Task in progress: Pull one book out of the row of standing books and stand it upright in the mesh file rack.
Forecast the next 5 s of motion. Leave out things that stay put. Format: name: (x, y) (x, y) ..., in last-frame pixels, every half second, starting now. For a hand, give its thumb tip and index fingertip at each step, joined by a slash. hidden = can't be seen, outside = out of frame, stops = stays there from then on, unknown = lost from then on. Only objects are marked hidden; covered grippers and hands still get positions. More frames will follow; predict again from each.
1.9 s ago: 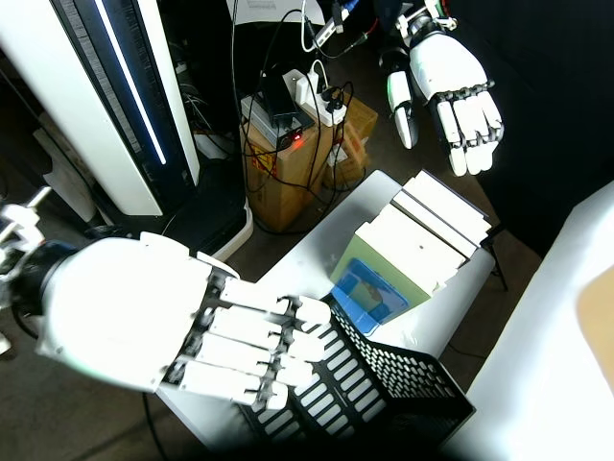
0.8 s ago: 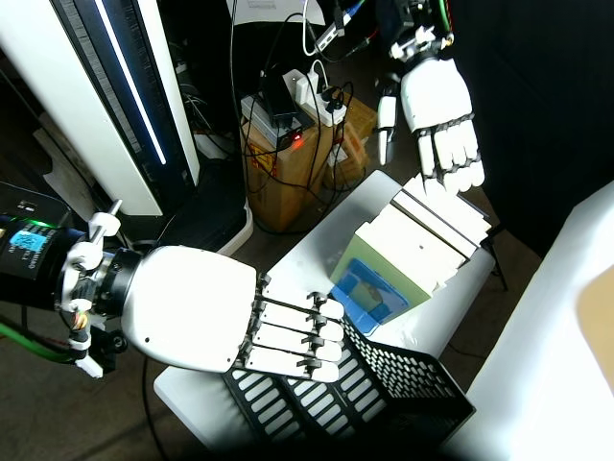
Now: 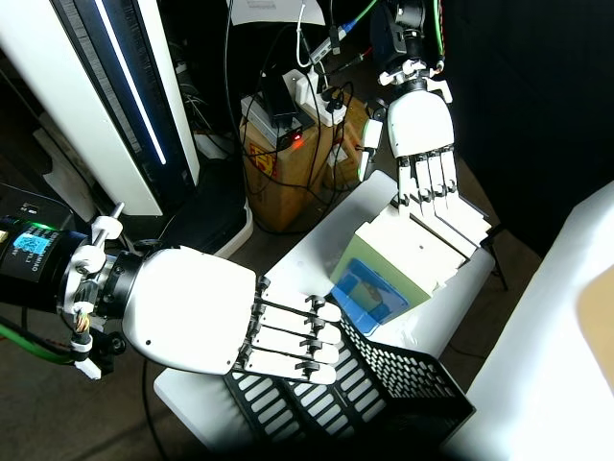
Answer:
cream book with checkered cover: (414, 244) (411, 242) (399, 234) (384, 227) (378, 224) stops
left robot hand: (272, 298)/(340, 314) (271, 300)/(339, 317) (270, 301)/(338, 318) (267, 302)/(335, 320) (277, 285)/(337, 302) (304, 242)/(350, 251) (334, 206)/(373, 203) (351, 192)/(392, 180) (353, 190)/(397, 175) stops
right robot hand: (361, 180)/(405, 218) (353, 183)/(400, 221) (334, 169)/(379, 208) (314, 153)/(354, 192) (324, 144)/(364, 180) (368, 138)/(416, 166) (405, 143)/(457, 168) (417, 144)/(467, 170) (423, 143)/(470, 170) (430, 141)/(473, 169) (435, 139)/(476, 168)

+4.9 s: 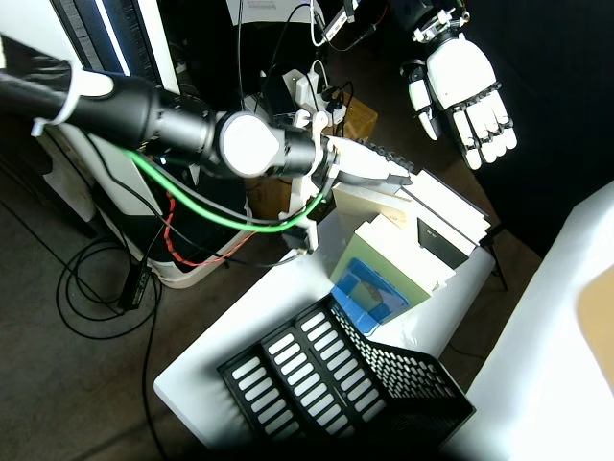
cream book with checkered cover: (378, 224) (378, 224) (378, 224) (379, 225) (380, 225) (375, 227) (372, 223) (368, 218) (374, 212) (383, 208) (389, 204)
left robot hand: (351, 189)/(402, 171) (343, 195)/(395, 176) (336, 200)/(390, 180) (336, 203)/(393, 183) (338, 204)/(392, 187) (338, 207)/(379, 193) (333, 203)/(372, 189) (328, 197)/(367, 183) (329, 193)/(372, 174) (337, 190)/(380, 170) (338, 188)/(386, 163)

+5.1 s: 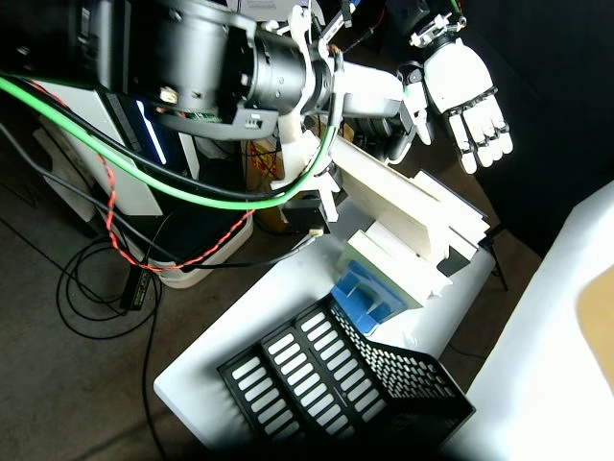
cream book with checkered cover: (390, 203) (388, 208) (358, 233) (337, 298) (328, 356) (392, 366) (416, 384) (410, 397) (391, 410) (329, 368) (300, 345)
green book: (378, 279) (381, 273) (387, 265) (387, 265) (387, 265) (387, 265) (387, 265) hidden (387, 265) stops
left robot hand: (339, 187)/(387, 161) (333, 181)/(388, 160) (317, 199)/(372, 182) (302, 260)/(365, 254) (302, 315)/(370, 315) (367, 317)/(428, 310) (397, 339)/(460, 333) (390, 363)/(444, 362) (371, 387)/(426, 387) (368, 392)/(469, 377) (361, 369)/(472, 351)
right robot hand: (429, 144)/(471, 173) (429, 144)/(472, 173) (429, 145)/(473, 175) (427, 147)/(470, 177) (425, 150)/(467, 179) (420, 154)/(460, 184) (418, 158)/(459, 188) (417, 160)/(458, 191) (413, 163)/(455, 195) stops

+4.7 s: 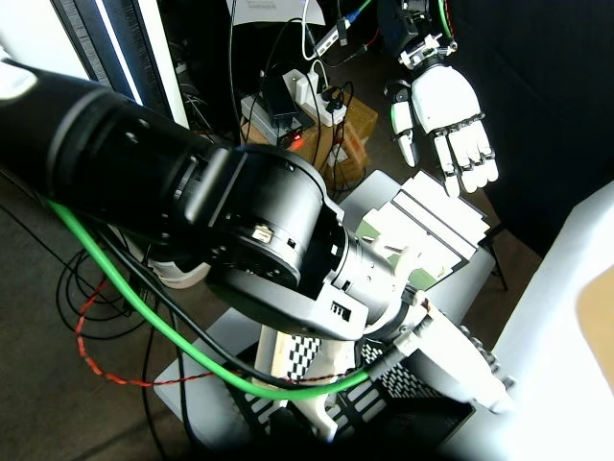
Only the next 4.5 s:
cream book with checkered cover: (300, 346) (299, 345) (299, 344) (298, 344) (298, 344) (298, 344) (337, 349) (365, 353) (371, 354) (371, 354)
left robot hand: (369, 392)/(491, 370) (355, 354)/(460, 338) (341, 317)/(428, 306) (296, 271)/(350, 270) (221, 283)/(254, 274) (222, 301)/(251, 294) (288, 318)/(317, 314) (330, 323)/(362, 329) (331, 313)/(370, 323) (336, 265)/(379, 281)
right robot hand: (413, 166)/(454, 197) (410, 164)/(452, 194) (408, 161)/(451, 191) (407, 153)/(452, 180) (410, 146)/(453, 173) (411, 145)/(453, 172) (412, 145)/(454, 172) (413, 145)/(455, 172) (412, 147)/(453, 174) (408, 146)/(449, 174)

